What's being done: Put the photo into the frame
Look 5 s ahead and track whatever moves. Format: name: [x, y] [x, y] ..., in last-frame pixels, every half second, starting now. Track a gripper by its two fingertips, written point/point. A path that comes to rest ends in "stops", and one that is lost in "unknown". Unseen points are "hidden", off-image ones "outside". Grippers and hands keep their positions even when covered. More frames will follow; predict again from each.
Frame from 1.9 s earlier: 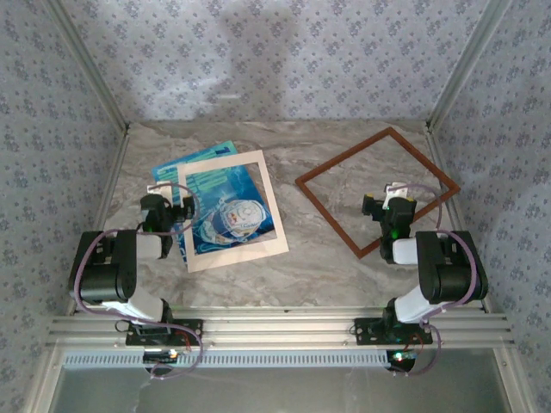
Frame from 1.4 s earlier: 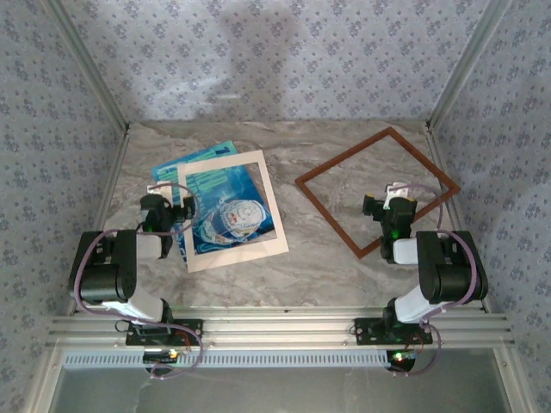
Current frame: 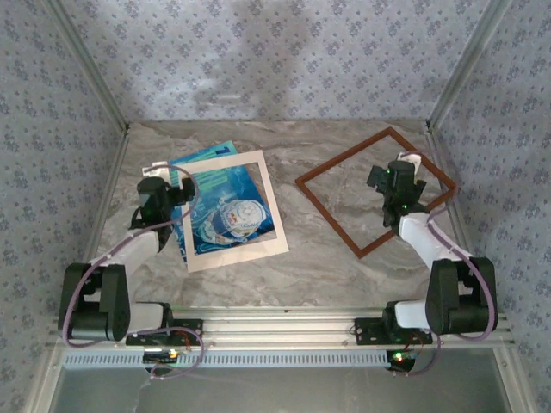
brown wooden frame: [377, 188] [377, 188] [377, 188] [370, 189] [359, 189] [343, 192] [332, 202] stops
robot's left gripper: [154, 182]/[185, 178] [197, 194]/[224, 189] [213, 196]/[239, 192] [211, 198]/[238, 194] [207, 197]/[234, 192] [204, 194]/[231, 188] [205, 199]/[231, 194] [204, 202]/[230, 196] [189, 213]/[216, 205] [188, 234]/[215, 224] [193, 238]/[218, 228]
robot's right gripper: [381, 171]/[411, 181] [403, 209]/[420, 225] [401, 218]/[412, 228] [400, 219]/[405, 224] [399, 214]/[402, 216] [388, 198]/[392, 199] [381, 197]/[385, 196] [377, 197]/[392, 195] [330, 190]/[345, 191] [261, 225]/[275, 227] [237, 238]/[250, 239]

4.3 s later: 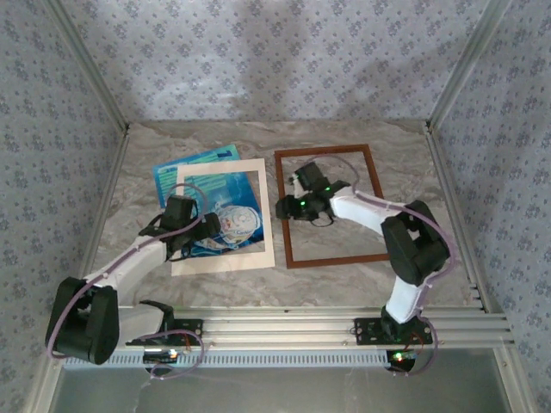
clear plastic sheet: [218, 211] [218, 209] [219, 207] [220, 205] [220, 204] [220, 204] [220, 204] [220, 204] [224, 202] [240, 200] [269, 200]
robot's left gripper: [186, 232]/[213, 223] [191, 240]/[217, 230] [194, 236]/[219, 225] [195, 235]/[220, 225] [194, 233]/[219, 222] [194, 233]/[219, 222] [194, 233]/[219, 222] [194, 233]/[219, 222] [191, 215]/[217, 204] [196, 204]/[220, 190] [206, 210]/[229, 196]
robot's right gripper: [280, 213]/[294, 214] [241, 235]/[254, 236] [239, 239]/[251, 239] [240, 240]/[254, 239] [238, 239]/[251, 239] [238, 235]/[249, 238] [234, 231]/[242, 233] [236, 228]/[237, 228] [245, 226]/[245, 226] [276, 213]/[276, 213] [312, 212]/[313, 212]

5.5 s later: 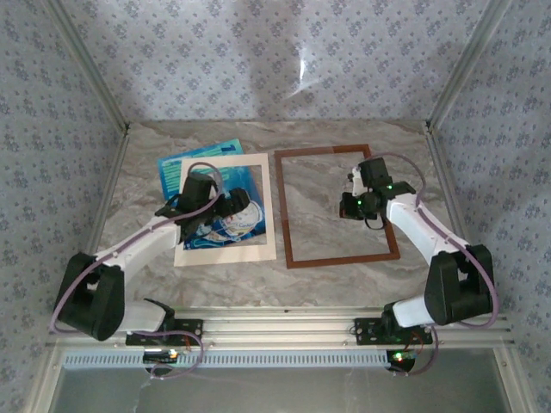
clear plastic sheet: [300, 202] [312, 203] [317, 203] [322, 203] [326, 203] stops
robot's left gripper: [222, 211]/[245, 199] [234, 207]/[256, 197] [234, 207]/[257, 197] [234, 207]/[257, 197] [234, 207]/[257, 197] [235, 205]/[259, 196] [237, 204]/[260, 195] [242, 205]/[265, 197] [252, 208]/[276, 203] [260, 207]/[281, 204] [272, 214]/[289, 214]
robot's right gripper: [342, 212]/[342, 212] [353, 214]/[353, 214] [365, 216]/[365, 216] [369, 213]/[369, 213] [370, 212]/[370, 212] [373, 212]/[373, 212] [372, 212]/[373, 212] [371, 210]/[371, 210] [369, 212]/[369, 212] [366, 206]/[366, 206] [359, 210]/[370, 211]

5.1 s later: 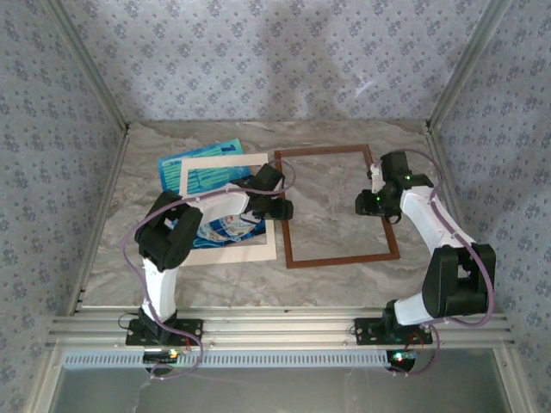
brown wooden frame: [332, 205] [332, 205] [328, 204] [325, 203] stops
clear plastic sheet: [329, 202] [329, 202] [326, 202] [323, 201] [322, 201] [321, 199] [316, 190] [306, 191] [294, 193] [282, 196] [299, 199]
robot's left gripper: [271, 214]/[288, 215] [270, 214]/[285, 216] [268, 212]/[280, 213] [266, 211]/[276, 212] [265, 211]/[275, 212] [262, 210]/[274, 211] [232, 190]/[259, 188] [197, 207]/[219, 192] [186, 211]/[203, 191] [196, 207]/[214, 189] [215, 200]/[235, 185]
robot's right gripper: [359, 209]/[371, 210] [358, 203]/[371, 207] [353, 207]/[369, 216] [353, 199]/[367, 209] [352, 192]/[366, 202] [358, 191]/[359, 192] [357, 180]/[357, 180] [319, 137]/[319, 137] [291, 149]/[292, 149] [316, 193]/[317, 194] [341, 197]/[342, 197]

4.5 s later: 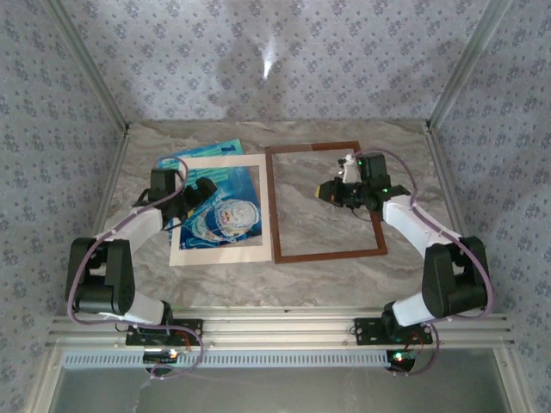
clear plastic sheet: [282, 196] [299, 199] [313, 200] [318, 200] stops
robot's left gripper: [195, 207]/[213, 189] [215, 200]/[235, 185] [217, 201]/[237, 187] stops
robot's right gripper: [316, 193]/[316, 193] [341, 197]/[341, 197] [349, 199]/[349, 199] [353, 200]/[353, 201] [353, 200]/[354, 201] [355, 200]/[355, 201] [356, 199]/[356, 199] [357, 197]/[357, 197] [355, 198]/[355, 198] [350, 198]/[360, 201] [356, 196]/[384, 202]

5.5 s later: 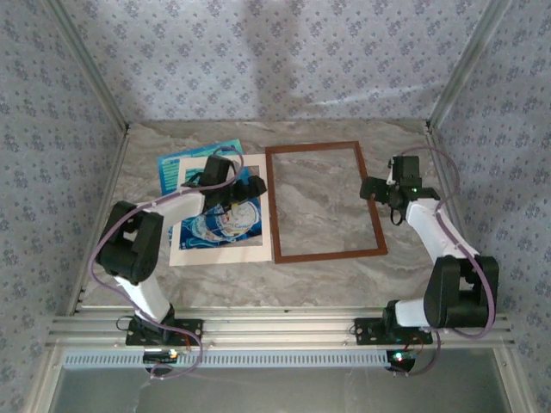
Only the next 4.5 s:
brown wooden frame: [321, 201] [321, 201] [321, 201] [321, 201] [321, 201] [324, 201] [326, 200] [329, 200] [333, 199] [337, 198]
clear plastic sheet: [321, 201] [321, 201] [321, 201] [321, 201] [321, 201] [324, 201] [326, 200] [329, 200] [333, 199] [337, 198]
robot's left gripper: [242, 201]/[263, 189] [259, 202]/[281, 193] [260, 202]/[282, 193] [260, 203]/[282, 193] [263, 199]/[285, 189] [274, 198]/[296, 189] [224, 201]/[247, 190] [189, 228]/[211, 212] stops
robot's right gripper: [368, 189]/[398, 196] [354, 167]/[380, 174] [331, 147]/[354, 154] [328, 151]/[350, 159] [336, 145]/[361, 153] [347, 158]/[374, 164] [291, 193]/[308, 193] [251, 208]/[262, 207] [260, 209]/[273, 208] [264, 207]/[281, 207]

